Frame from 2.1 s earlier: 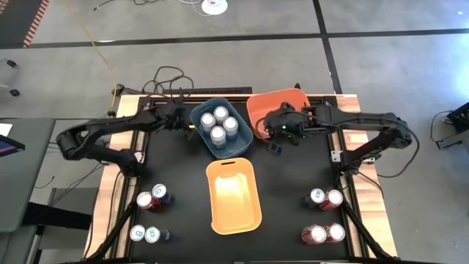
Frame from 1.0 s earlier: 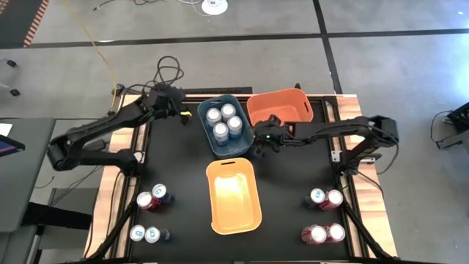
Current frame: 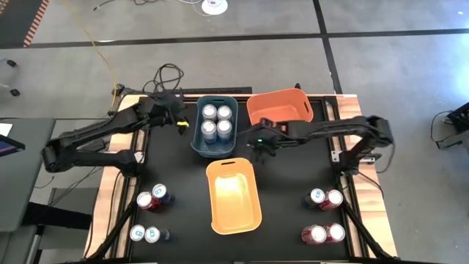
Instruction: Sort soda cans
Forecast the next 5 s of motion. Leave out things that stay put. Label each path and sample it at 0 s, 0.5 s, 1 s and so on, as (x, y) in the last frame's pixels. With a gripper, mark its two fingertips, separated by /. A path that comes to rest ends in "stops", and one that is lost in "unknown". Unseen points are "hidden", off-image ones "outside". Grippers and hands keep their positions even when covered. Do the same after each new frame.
left gripper: (191, 123)/(188, 108) (197, 131)/(194, 117) (203, 138)/(203, 123) (205, 141)/(204, 126) (207, 142)/(204, 128) (208, 144)/(205, 129) (211, 144)/(207, 131) (210, 143)/(206, 131) (202, 141)/(199, 128) (195, 141)/(191, 128) (189, 143)/(185, 130)
right gripper: (238, 145)/(237, 133) (281, 171)/(279, 157) (298, 201)/(293, 188) (308, 209)/(301, 192) (311, 209)/(303, 192) (313, 208)/(303, 193) (313, 208)/(304, 193) (308, 205)/(301, 191) (293, 179)/(289, 165) (274, 129)/(275, 115) (263, 109)/(269, 95)

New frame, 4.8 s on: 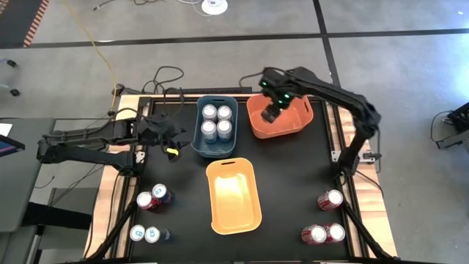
left gripper: (191, 142)/(186, 130) (188, 143)/(184, 131) (181, 149)/(177, 137) (174, 156)/(171, 143) (167, 165)/(165, 153) (158, 184)/(163, 172) (157, 201)/(168, 189) (157, 201)/(169, 190) stops
right gripper: (266, 106)/(271, 92) (258, 112)/(265, 99) (260, 106)/(268, 92) (263, 100)/(271, 85) (263, 102)/(271, 85) (255, 118)/(259, 99) (253, 120)/(256, 101) stops

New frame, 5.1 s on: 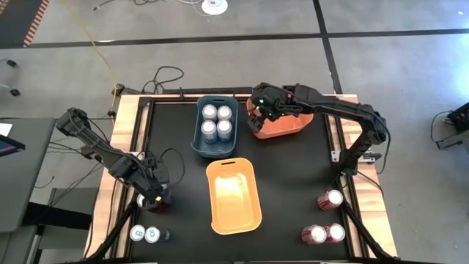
blue soda can: (163, 194) (167, 191) (181, 169) (224, 138) (257, 121) hidden hidden hidden hidden hidden hidden
left gripper: (158, 203)/(172, 191) (166, 199)/(174, 186) (177, 177)/(182, 162) (220, 148)/(225, 131) (253, 131)/(258, 114) (262, 128)/(268, 112) (261, 130)/(266, 113) stops
right gripper: (252, 121)/(256, 103) (252, 127)/(254, 108) (260, 136)/(260, 119) (280, 145)/(279, 127) (295, 153)/(293, 136) (300, 157)/(297, 140) (300, 159)/(297, 142) (299, 160)/(296, 143) (295, 161)/(292, 144) (291, 162)/(288, 145) (291, 165)/(287, 149)

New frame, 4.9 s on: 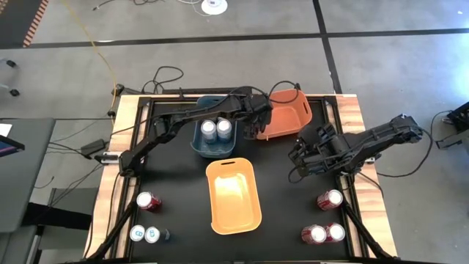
left gripper: (259, 130)/(263, 114) (257, 132)/(263, 111) (253, 128)/(258, 108) (232, 137)/(234, 119) (200, 153)/(198, 138) (177, 173)/(174, 157) (177, 185)/(177, 170) (174, 204)/(178, 190) (157, 233)/(162, 217) (152, 246)/(158, 228) (155, 244)/(159, 226)
right gripper: (291, 166)/(287, 150) (291, 163)/(288, 146) (291, 164)/(288, 147) (281, 170)/(279, 153) (266, 181)/(264, 163) (255, 179)/(255, 162) (249, 176)/(248, 161) (249, 182)/(245, 166) (240, 178)/(245, 165) (235, 175)/(243, 164) (234, 176)/(243, 164)

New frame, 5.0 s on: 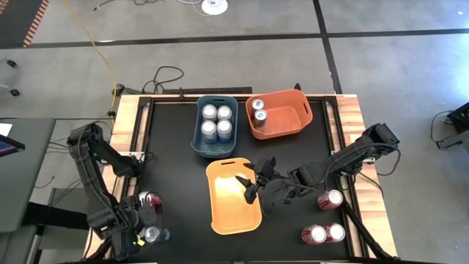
blue soda can: (157, 235) (157, 235) (157, 235) (157, 235) (162, 230) (177, 218) (200, 194) (232, 158) (254, 158) (265, 161) hidden
left gripper: (155, 244)/(159, 226) (156, 245)/(161, 226) (158, 245)/(161, 227) (158, 244)/(162, 227) (163, 239)/(167, 222) (176, 226)/(180, 210) (197, 203)/(202, 187) (228, 167)/(235, 151) (251, 166)/(256, 151) (262, 170)/(266, 155) (258, 172)/(263, 156)
right gripper: (234, 176)/(243, 164) (234, 177)/(243, 164) (235, 178)/(243, 166) (235, 178)/(243, 166) (236, 181)/(244, 169) (246, 184)/(254, 172) (263, 183)/(271, 170) (273, 181)/(281, 170) (282, 186)/(289, 173) (286, 187)/(292, 174) (282, 182)/(289, 168)

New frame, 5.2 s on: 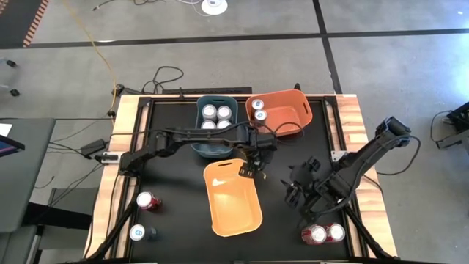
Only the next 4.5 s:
blue soda can: hidden (254, 162) (254, 163) (254, 163) (253, 158) (251, 164) (250, 165) (249, 162) (263, 138) (277, 109)
left gripper: (257, 172)/(262, 156) (251, 170)/(257, 150) (238, 156)/(243, 139) (211, 166)/(210, 147) (204, 170)/(200, 151) (204, 170)/(200, 152) (203, 170)/(200, 151) (202, 169)/(199, 150) stops
right gripper: (281, 180)/(288, 166) (271, 168)/(281, 155) (259, 169)/(266, 154) (256, 168)/(263, 153) (248, 166)/(253, 151) (248, 172)/(250, 155) (245, 173)/(248, 156) (246, 170)/(248, 155) (259, 146)/(261, 132) (273, 116)/(278, 102)

